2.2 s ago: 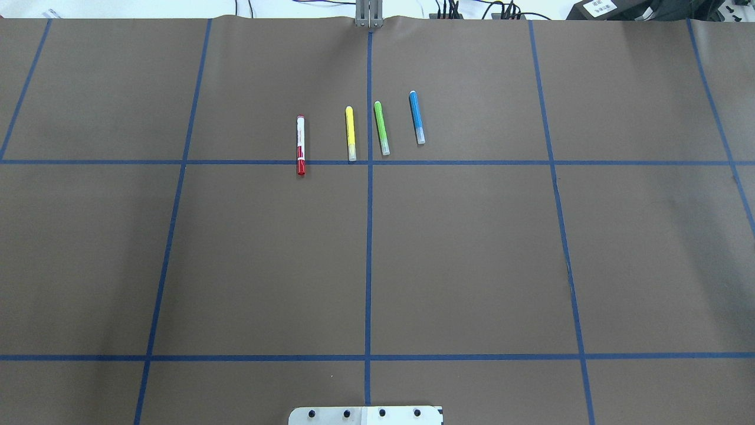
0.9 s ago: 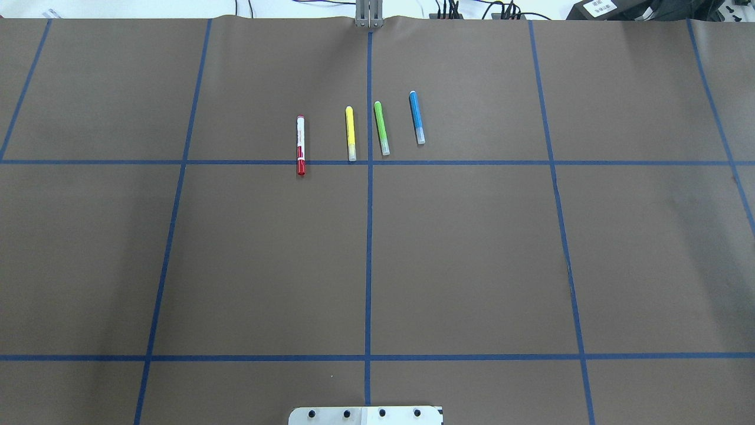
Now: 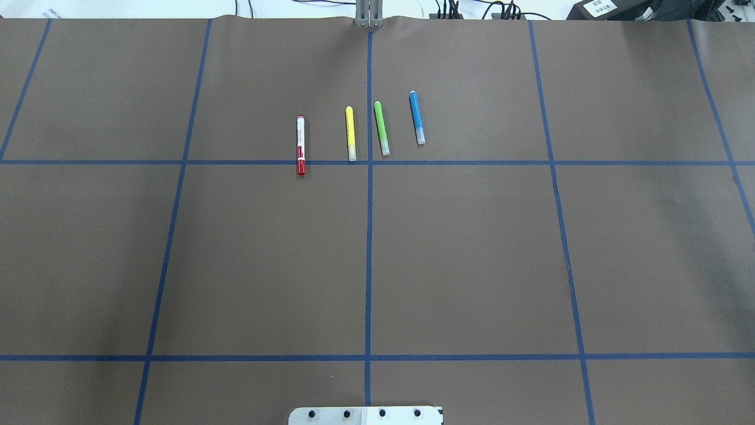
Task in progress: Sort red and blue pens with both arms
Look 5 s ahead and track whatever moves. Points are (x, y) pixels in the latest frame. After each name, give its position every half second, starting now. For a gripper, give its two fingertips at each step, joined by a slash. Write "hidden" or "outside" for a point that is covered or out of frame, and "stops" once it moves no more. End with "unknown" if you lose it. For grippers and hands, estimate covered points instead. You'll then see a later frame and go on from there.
red and white marker: (301, 145) (301, 145) (301, 145) (301, 145) (301, 145) (301, 145) (301, 145) (301, 144) (293, 133) (281, 117) (248, 109)
robot's left gripper: outside outside (60, 120)/(108, 120) (187, 142)/(232, 139) (269, 157)/(309, 153) (288, 167)/(326, 164) (290, 168)/(321, 166) (299, 169)/(311, 168) (294, 151)/(302, 150) (264, 138)/(273, 137) (219, 137)/(228, 136)
robot's right gripper: outside outside (690, 123)/(740, 122) (640, 118)/(687, 115) (607, 121)/(652, 117) (587, 123)/(632, 121) (584, 123)/(628, 121) (583, 122)/(628, 121) (577, 119)/(622, 119) (529, 109)/(571, 109) (461, 118)/(500, 114)

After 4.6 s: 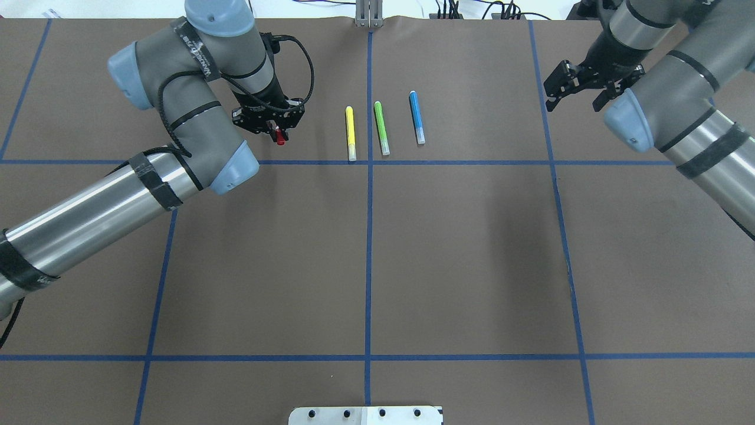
red and white marker: (278, 113) (239, 108) (204, 103) (177, 96) (114, 87) (71, 85) (34, 82) (5, 80) (4, 80) (4, 78) (2, 74)
robot's left gripper: (253, 137)/(262, 136) (213, 136)/(222, 135) (198, 130)/(207, 129) (171, 117)/(180, 116) (101, 117)/(111, 115) (23, 115)/(34, 115) outside/(2, 117) outside/(0, 116) stops
robot's right gripper: (514, 109)/(555, 109) (451, 123)/(490, 118) (422, 130)/(460, 124) (413, 137)/(450, 133) (416, 140)/(450, 136) (415, 139)/(446, 135) (410, 135)/(440, 131) (411, 134)/(436, 131) (413, 134)/(436, 132) (418, 135)/(433, 133) (421, 134)/(428, 133)

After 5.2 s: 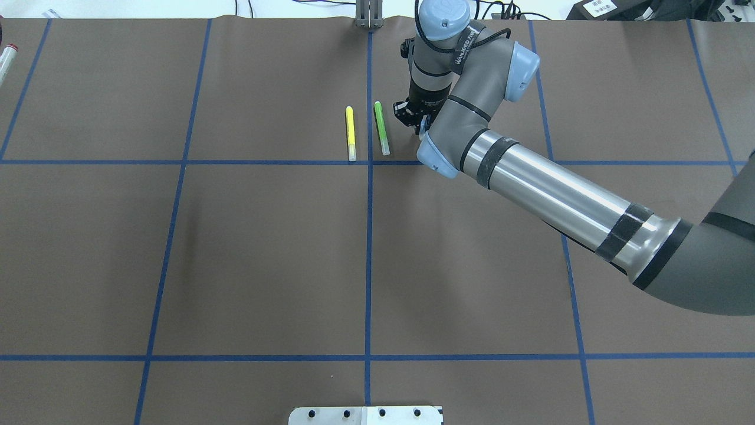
blue pen: (420, 111) (462, 91) (504, 71) (572, 57) (661, 48) (739, 73) hidden hidden hidden hidden hidden
robot's right gripper: (419, 132)/(426, 131) (417, 113)/(425, 112) (476, 95)/(484, 93) (592, 72)/(600, 69) (710, 63)/(719, 57) outside outside outside outside outside outside

